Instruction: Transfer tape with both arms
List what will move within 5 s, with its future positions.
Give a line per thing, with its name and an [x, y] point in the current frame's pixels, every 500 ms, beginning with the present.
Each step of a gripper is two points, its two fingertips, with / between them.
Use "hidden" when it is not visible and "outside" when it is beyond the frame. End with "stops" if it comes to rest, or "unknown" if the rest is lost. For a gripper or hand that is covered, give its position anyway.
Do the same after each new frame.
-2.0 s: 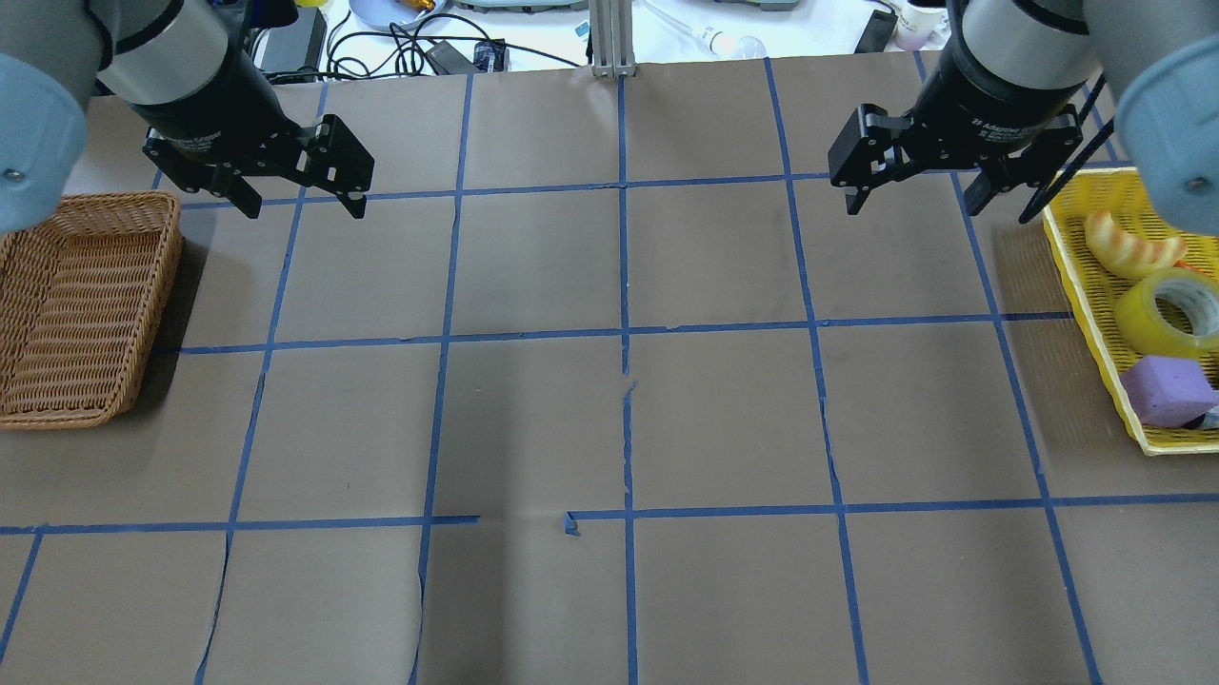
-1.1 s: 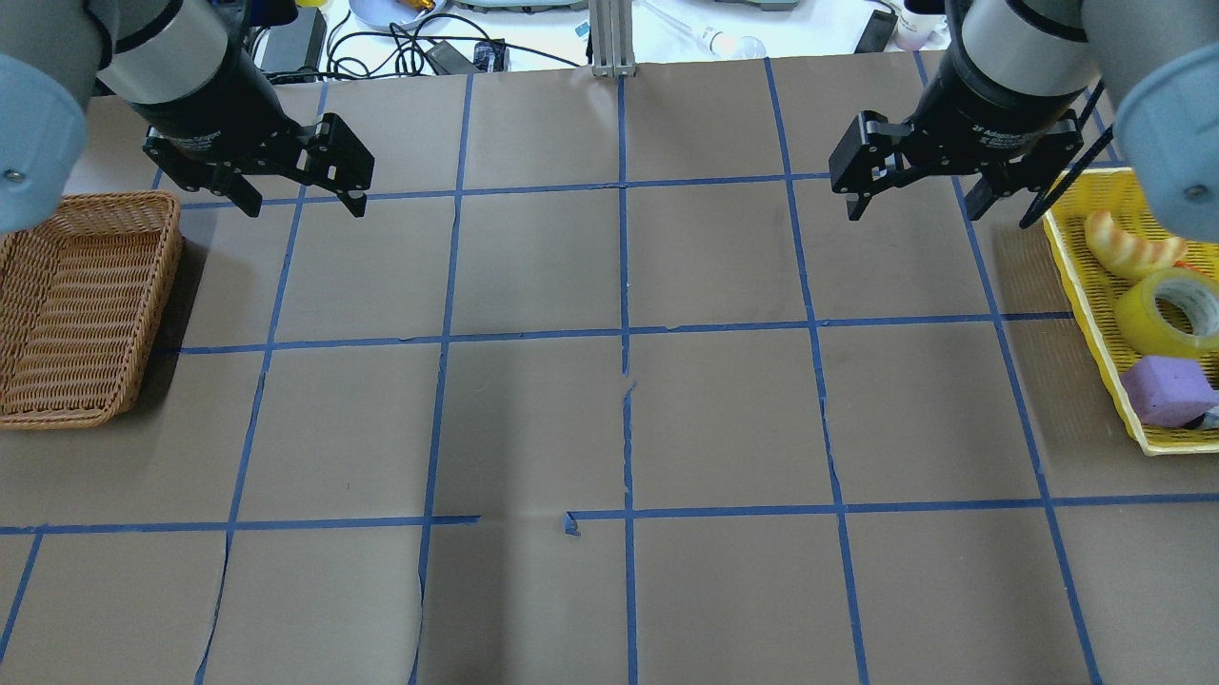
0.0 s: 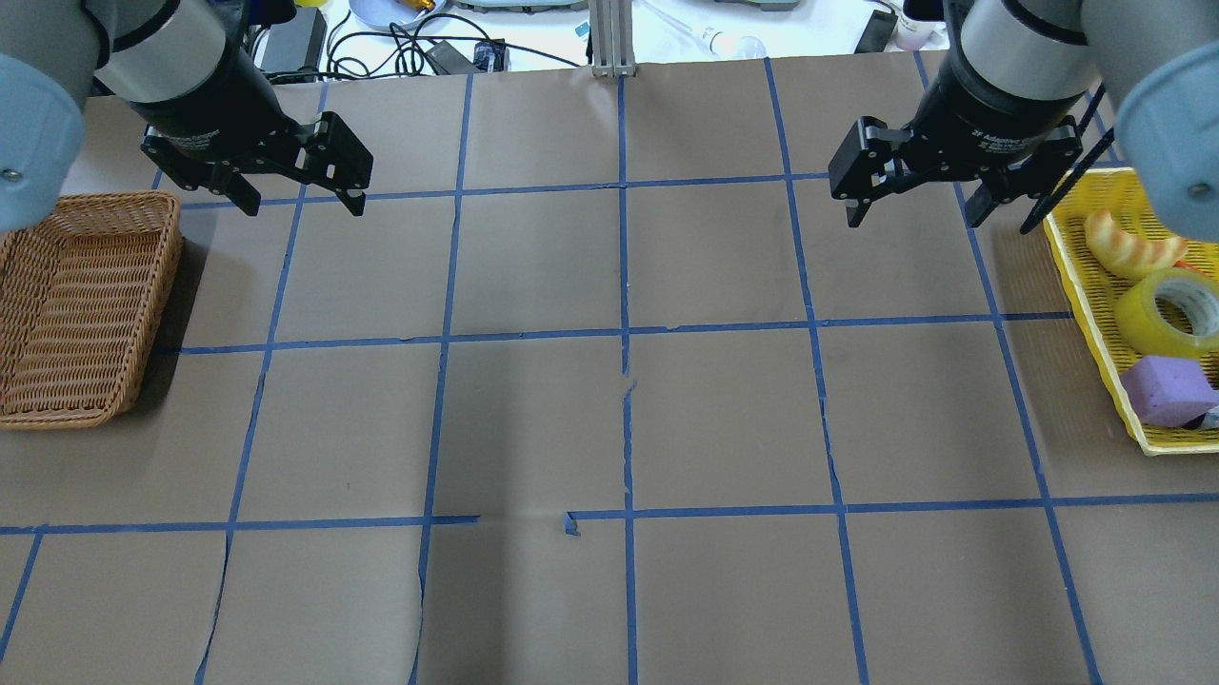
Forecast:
yellow tape roll: [1170, 314] [1170, 314] [1170, 314] [1170, 314] [1170, 314] [1170, 314] [1166, 300] [1160, 280] [1154, 260] [1044, 259] [875, 269]
robot's right gripper: [856, 216]/[966, 217] [854, 216]/[964, 217] [903, 203]/[1011, 210] [1102, 209]/[1203, 235] [1161, 246]/outside [1127, 283]/[1209, 309] [1123, 297]/[1194, 320] [1152, 301]/[1171, 307] [1161, 247]/[1182, 253] [959, 222]/[977, 229] [735, 240]/[750, 249]

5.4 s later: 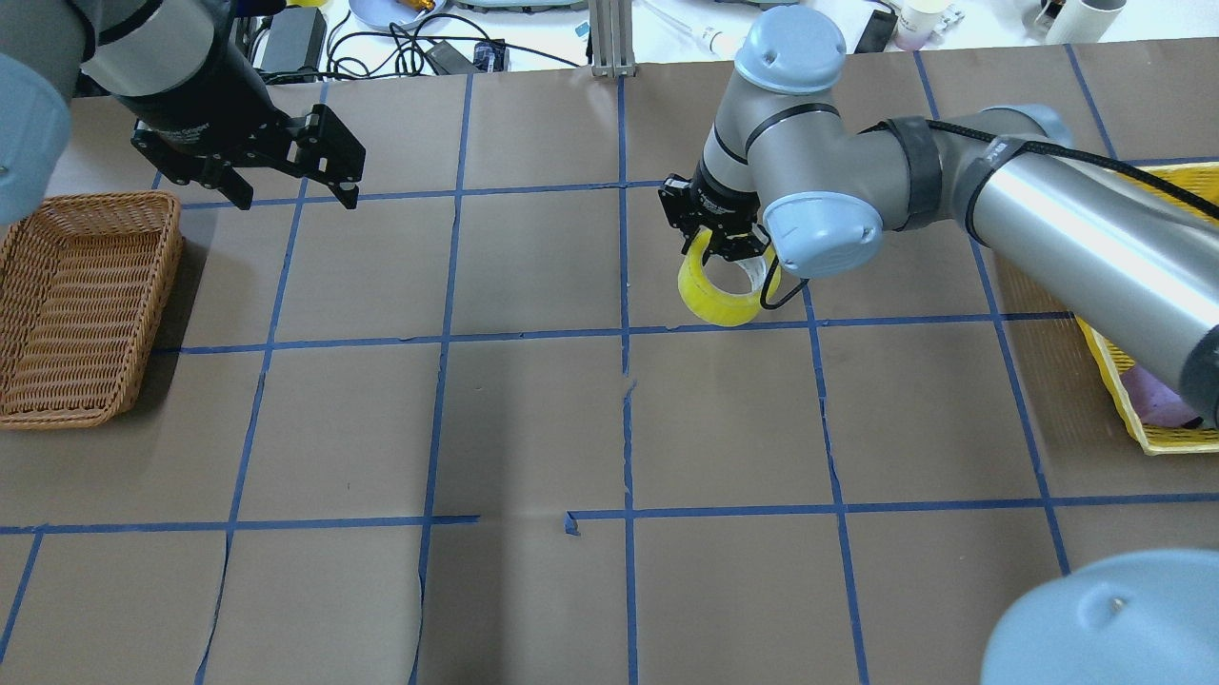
yellow tape roll: [728, 278] [681, 303] [619, 348] [615, 348] [615, 348] [615, 348] [615, 348] [615, 348] [607, 333] [563, 258] [372, 205]
robot's left gripper: [251, 201]/[349, 199] [249, 199]/[347, 197] [249, 198]/[346, 197] [251, 202]/[348, 201] [275, 220]/[368, 219] [401, 267]/[478, 265] [512, 314]/[581, 312] [541, 329]/[606, 327] [573, 343]/[604, 342] [537, 275]/[553, 274] [347, 193]/[364, 192]
robot's right gripper: [675, 256]/[689, 265] [626, 294]/[640, 302] [590, 318]/[605, 327] [589, 268]/[642, 298] [753, 205]/[830, 228] [864, 224]/[960, 236] [838, 240]/[936, 257] [860, 251]/[962, 260] [862, 259]/[967, 265] [844, 262]/[950, 265] [843, 265]/[950, 267]

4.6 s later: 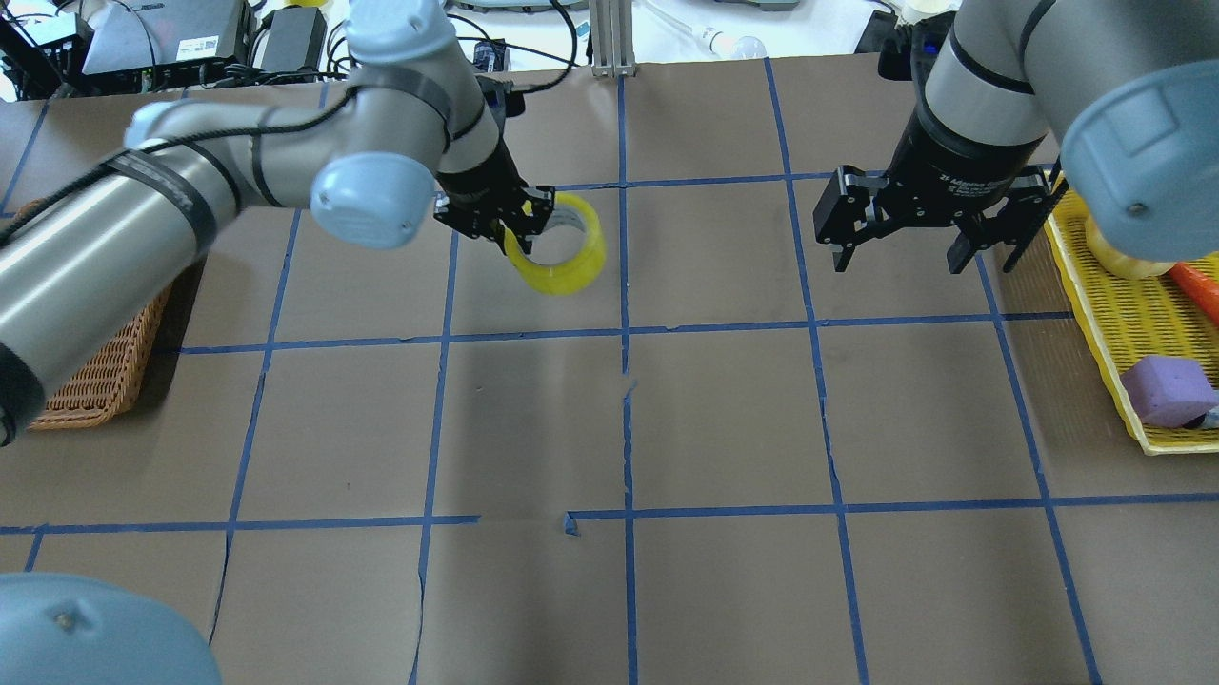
yellow tape roll: [554, 244] [327, 196] [128, 228] [63, 280] [71, 300] [86, 303] stops
robot's left gripper: [514, 254]/[531, 253] [290, 191]/[307, 191] [48, 227]/[63, 230] outside/[11, 280] [35, 285]/[48, 290] outside/[52, 227] [50, 133]/[133, 141] [268, 202]/[365, 196] [297, 254]/[395, 246] [292, 242]/[393, 232] [288, 240]/[390, 229]

